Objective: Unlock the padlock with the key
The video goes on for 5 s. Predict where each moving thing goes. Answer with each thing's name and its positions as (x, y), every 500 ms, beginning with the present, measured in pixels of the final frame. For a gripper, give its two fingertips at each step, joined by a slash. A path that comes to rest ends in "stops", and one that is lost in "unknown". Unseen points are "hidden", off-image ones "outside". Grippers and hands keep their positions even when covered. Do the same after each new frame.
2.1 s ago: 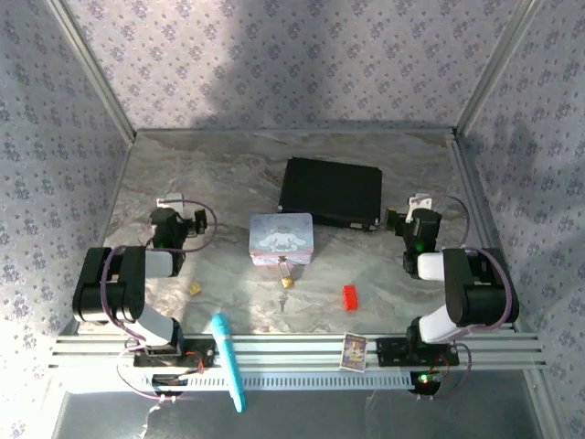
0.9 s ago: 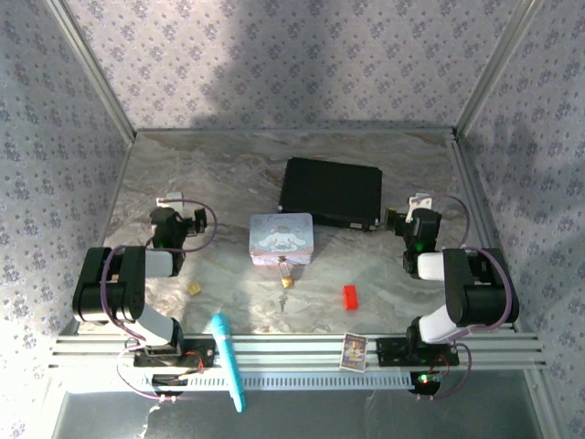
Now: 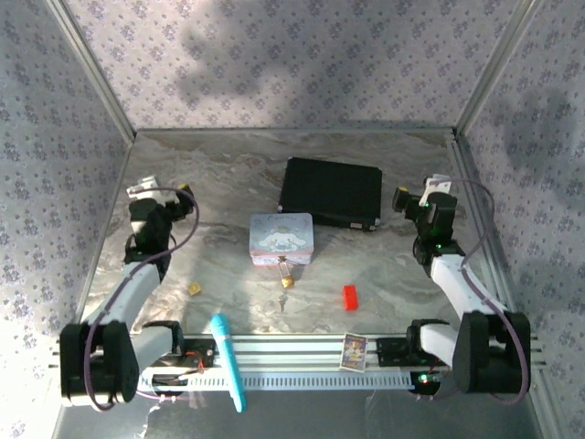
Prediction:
robot's left gripper: (150, 197)/(182, 187) (199, 221)/(224, 209) (217, 259)/(242, 248) (216, 266)/(242, 254) stops
robot's right gripper: (405, 190)/(438, 196) (341, 221)/(365, 219) (293, 286)/(310, 273) (275, 292)/(290, 283) (283, 293)/(296, 286) (299, 293)/(313, 288) (306, 299)/(319, 294) (302, 310)/(319, 304) (298, 307)/(316, 300) (299, 304)/(316, 299) (284, 287)/(299, 283)

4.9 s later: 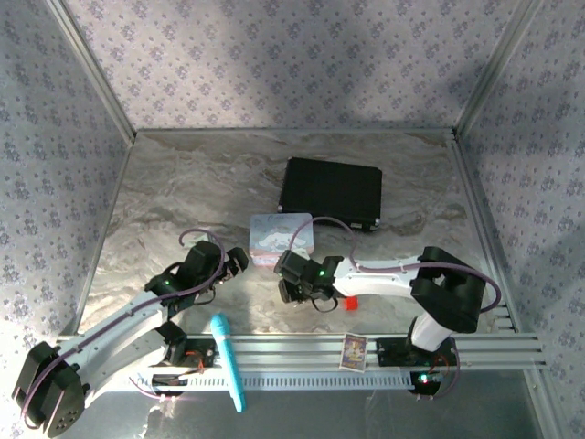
robot's left gripper: (215, 270)/(241, 256) (215, 271)/(241, 257) (215, 272)/(242, 258) (215, 273)/(242, 259) (216, 273)/(242, 259) (225, 269)/(249, 257) (242, 265)/(264, 254) (258, 264)/(276, 251) (251, 263)/(269, 249) stops
robot's right gripper: (287, 291)/(302, 287) (293, 292)/(306, 288) (296, 301)/(308, 295) (300, 302)/(307, 297) (306, 298)/(306, 298) (310, 295)/(310, 295) (310, 294)/(310, 294) (303, 297)/(303, 297) (312, 313)/(316, 310) (305, 308)/(321, 302) (302, 307)/(317, 303)

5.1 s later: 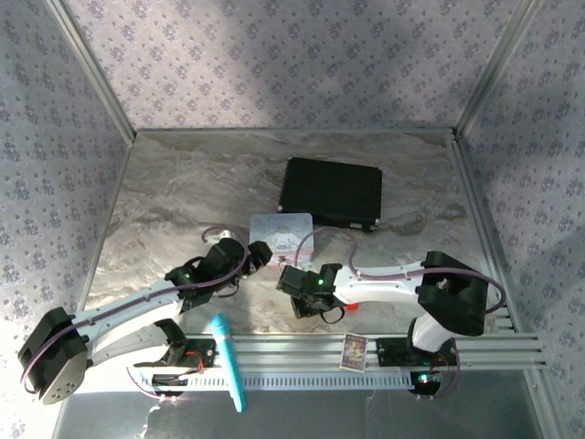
robot's left gripper: (247, 265)/(267, 251) (246, 264)/(266, 250) (246, 265)/(266, 251) (245, 265)/(265, 251) (249, 266)/(267, 253) (274, 273)/(282, 250) (286, 266)/(285, 237) (281, 259)/(280, 244) (276, 256)/(276, 250) (275, 256)/(275, 256) (267, 235)/(267, 235)
robot's right gripper: (301, 307)/(316, 303) (310, 311)/(318, 308) (304, 308)/(317, 304) (313, 305)/(315, 304) (316, 298)/(316, 298) (305, 272)/(305, 272) (278, 261)/(279, 261) (271, 262)/(271, 262) (272, 264)/(273, 264) (275, 264)/(275, 263) (275, 241)/(295, 240)

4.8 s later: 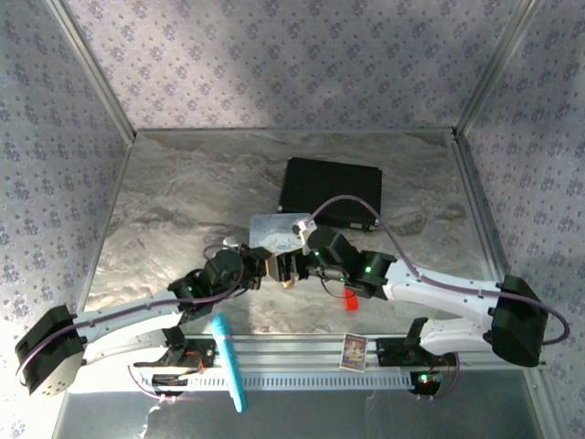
robot's left gripper: (273, 253)/(273, 253) (265, 218)/(265, 218) (267, 211)/(267, 211) (267, 211)/(267, 210) (253, 214)/(262, 205) (260, 230)/(275, 223) (267, 268)/(281, 264) (273, 271)/(287, 267) (276, 275)/(290, 271) (281, 273)/(289, 270) (291, 274)/(293, 273)
robot's right gripper: (269, 261)/(293, 253) (266, 235)/(272, 234) (264, 233)/(265, 233) (265, 232)/(265, 232) (275, 243)/(275, 243) (288, 252)/(288, 252) (323, 265)/(323, 265) (324, 269)/(324, 269) (322, 269)/(322, 269) (322, 274)/(322, 274) (313, 284)/(313, 284)

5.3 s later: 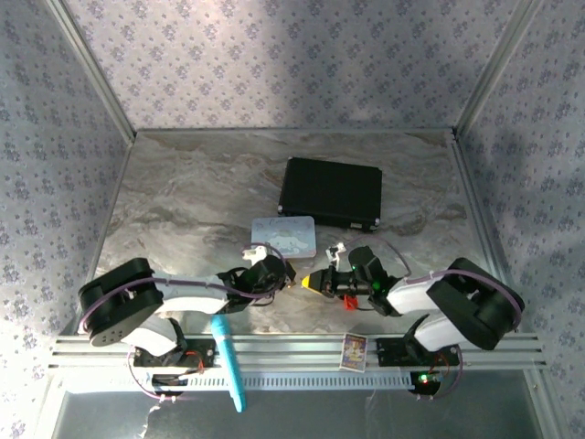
small silver key: (300, 284) (298, 279) (297, 275) (292, 264) (289, 254) (290, 251) (291, 251) (292, 251) (292, 251) (297, 249) (298, 252)
brass padlock: (288, 278) (288, 273) (288, 268) (284, 258) (280, 247) (280, 243) (281, 241) (281, 241) (283, 241) (286, 242) (287, 246)
pastel cartoon tin box: (283, 241) (281, 237) (279, 233) (277, 232) (274, 231) (272, 233) (271, 235) (272, 234) (273, 233) (275, 232) (277, 228)
robot's left gripper: (289, 271)/(291, 270) (288, 266)/(290, 264) (287, 261)/(289, 259) (279, 247)/(280, 244) (279, 242)/(280, 239) (280, 239)/(280, 237) (280, 236)/(281, 234) (281, 237)/(282, 235) (283, 237)/(284, 235) (286, 237)/(286, 235) (288, 241)/(288, 238)
robot's right gripper: (304, 283)/(304, 283) (302, 278)/(302, 278) (300, 275)/(300, 275) (295, 256)/(295, 256) (292, 251)/(292, 251) (294, 255)/(294, 255) (294, 254)/(294, 254) (295, 253)/(295, 253) (295, 253)/(296, 253) (300, 251)/(300, 251) (302, 252)/(302, 252)

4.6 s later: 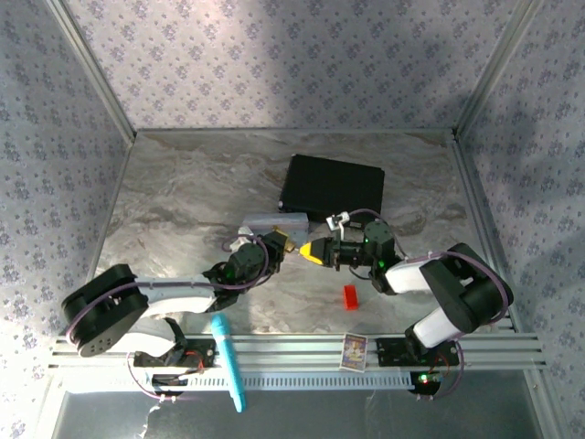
small silver key: (298, 249) (298, 253) (298, 258) (299, 261) (298, 261) (300, 264) (308, 273) (306, 275) (305, 275) hidden hidden
brass padlock: (286, 242) (287, 247) (288, 252) (289, 256) (291, 257) (292, 260) (298, 267) stops
pastel cartoon tin box: (275, 231) (277, 227) (279, 226) (281, 225) (282, 226) (285, 227) (293, 234) stops
robot's left gripper: (287, 238)/(287, 236) (288, 242)/(288, 240) (290, 249)/(290, 247) (291, 251)/(291, 249) (293, 253)/(293, 250) (292, 257)/(292, 255) (299, 262)/(300, 260) (296, 265)/(297, 263) stops
robot's right gripper: (302, 250)/(302, 250) (302, 254)/(302, 254) (303, 259)/(303, 259) (303, 261)/(303, 261) (300, 261)/(300, 262) (299, 265)/(305, 268) (315, 276)/(328, 273) (314, 276)/(324, 267) (304, 281)/(311, 273) (304, 277)/(306, 275) (303, 277)/(303, 277)

